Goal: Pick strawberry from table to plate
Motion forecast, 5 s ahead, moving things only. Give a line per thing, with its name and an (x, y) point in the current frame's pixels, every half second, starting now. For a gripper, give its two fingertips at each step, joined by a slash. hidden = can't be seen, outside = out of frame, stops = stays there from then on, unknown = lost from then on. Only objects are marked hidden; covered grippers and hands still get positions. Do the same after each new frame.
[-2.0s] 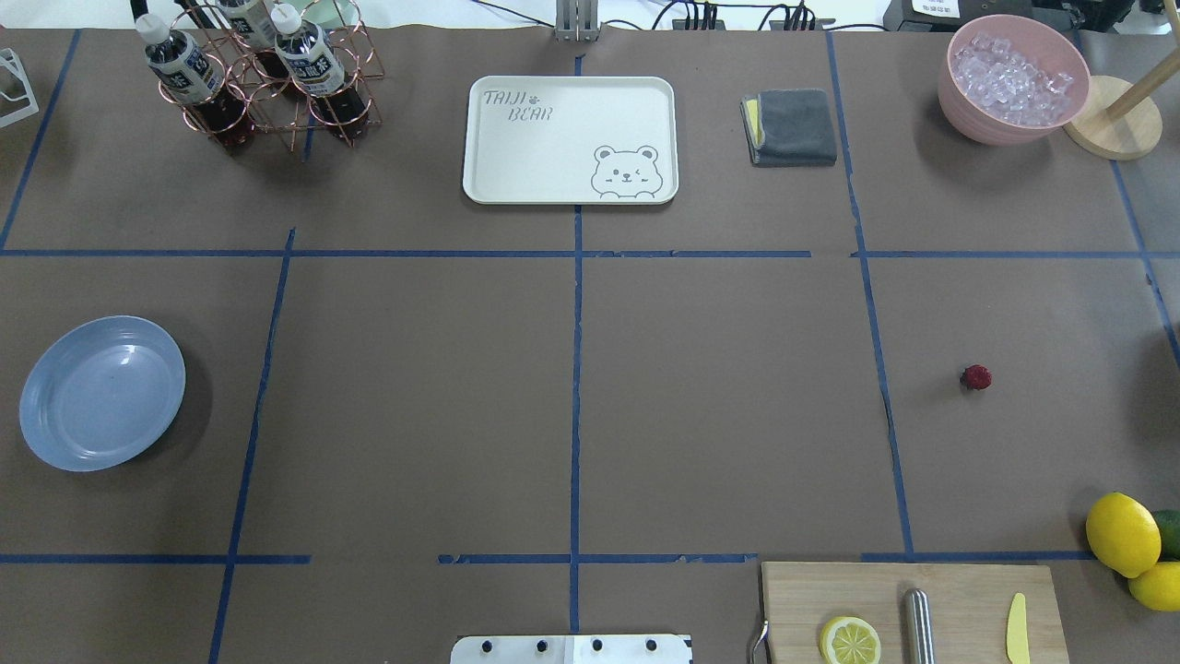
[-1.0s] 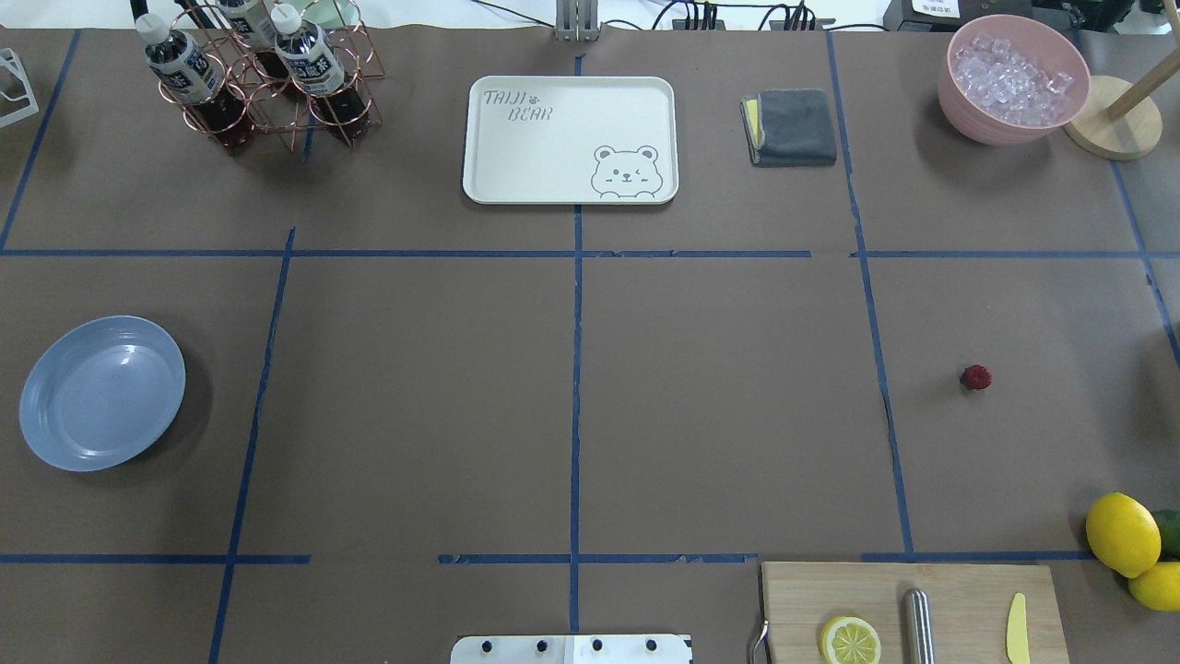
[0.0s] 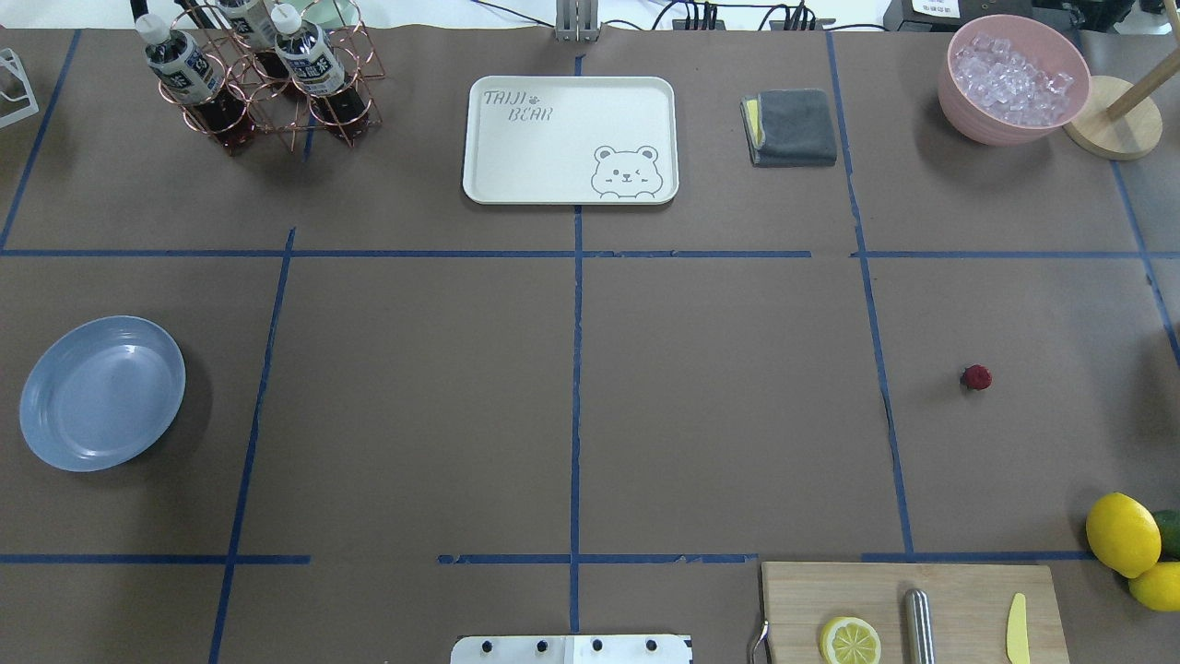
blue plate: (101, 393) (101, 393) (101, 393) (111, 390) (122, 387) (174, 365) (297, 337) (475, 352) (546, 377) (581, 397) (581, 399)
robot's left gripper: outside outside/(17, 307) outside/(46, 353) (30, 367)/(59, 372) (48, 371)/(51, 371) (93, 361)/(95, 361) (216, 312)/(219, 312) (404, 343)/(407, 343) (491, 381)/(493, 380) (506, 391)/(509, 391) (507, 394)/(510, 394)

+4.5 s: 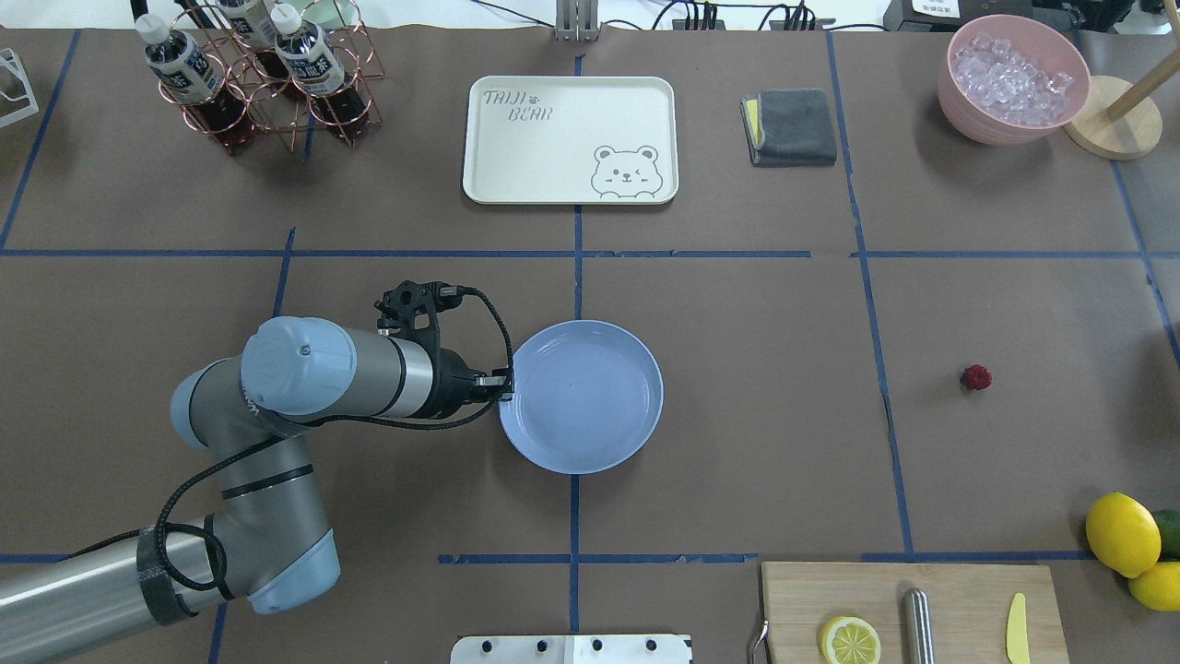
robot's left gripper: (506, 391)/(509, 391) (507, 394)/(510, 394) (503, 395)/(509, 394) (476, 387)/(516, 385) (374, 292)/(439, 305) (122, 166)/(186, 203) outside outside outside outside outside
robot's right gripper: outside outside outside outside outside outside outside outside (1148, 270)/outside (1040, 311)/(1103, 297) (959, 349)/(1022, 335)

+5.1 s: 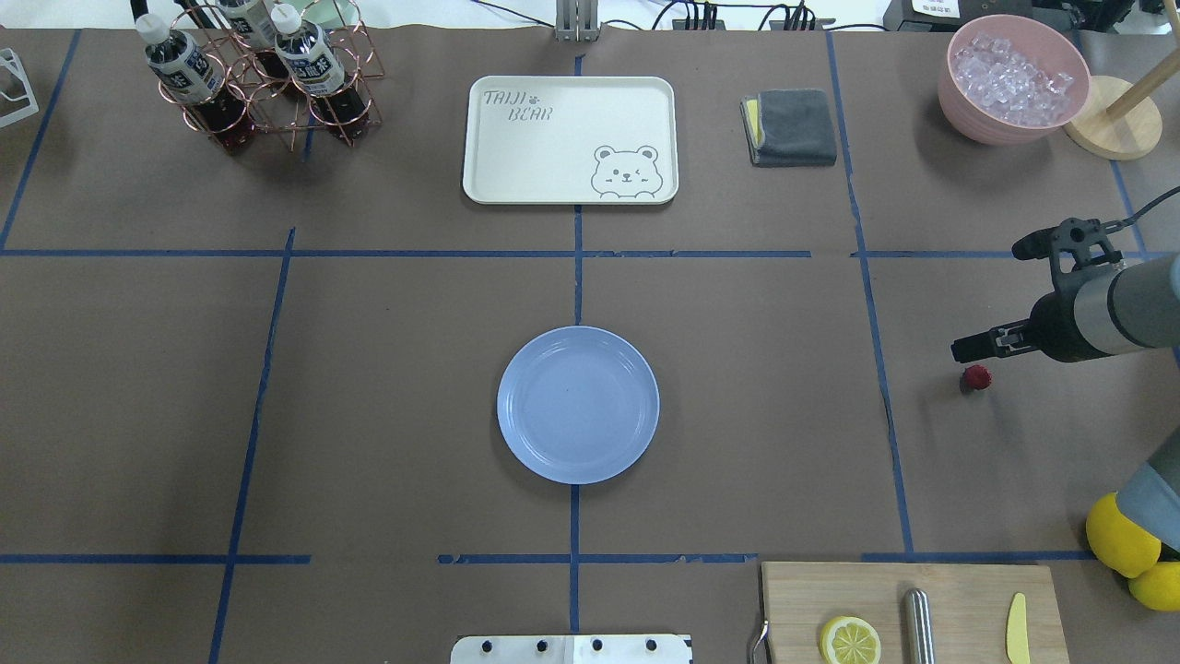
red strawberry: (975, 378) (975, 378) (975, 378) (975, 378) (975, 378) (963, 373) (827, 351) (680, 349) (605, 378) (576, 392) (576, 396)
robot's right gripper: (954, 354)/(1017, 339) (945, 373)/(1005, 357) (942, 375)/(1001, 359) (946, 377)/(997, 364) (951, 378)/(995, 367) (948, 373)/(969, 368) (809, 348)/(833, 346) (639, 334)/(663, 335) (565, 369)/(589, 370) (565, 395)/(588, 396) (566, 401)/(589, 402)

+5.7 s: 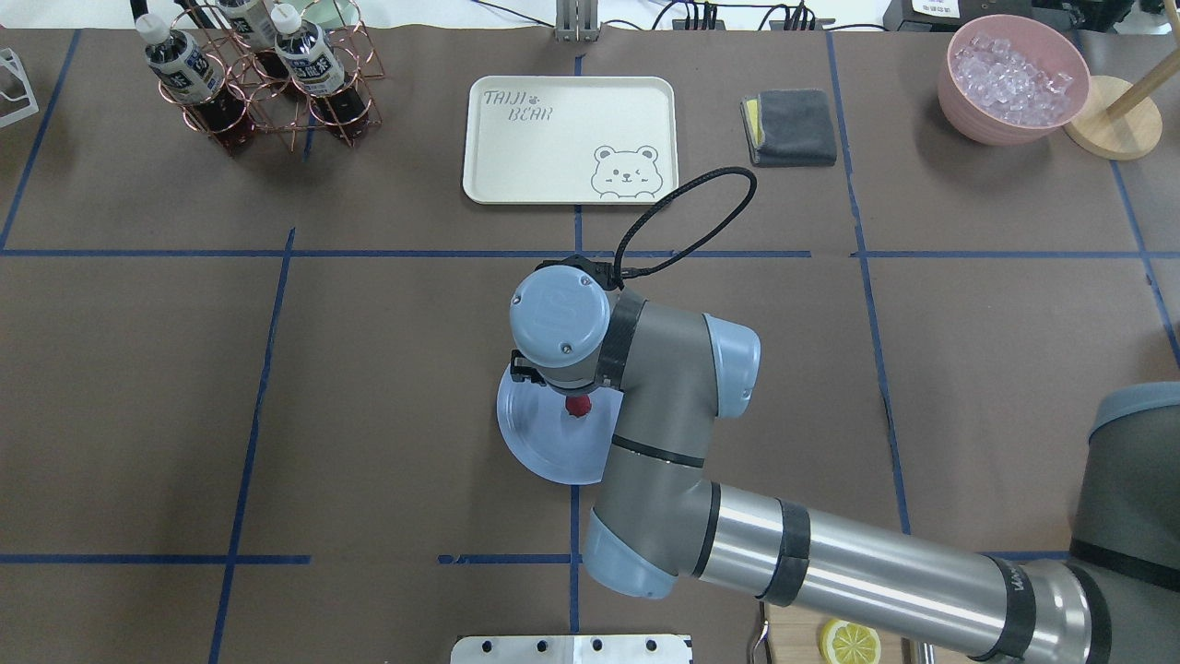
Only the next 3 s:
robot's right gripper: (550, 380)/(613, 382) (669, 263)/(741, 262) (963, 202)/(1035, 182) outside outside outside outside

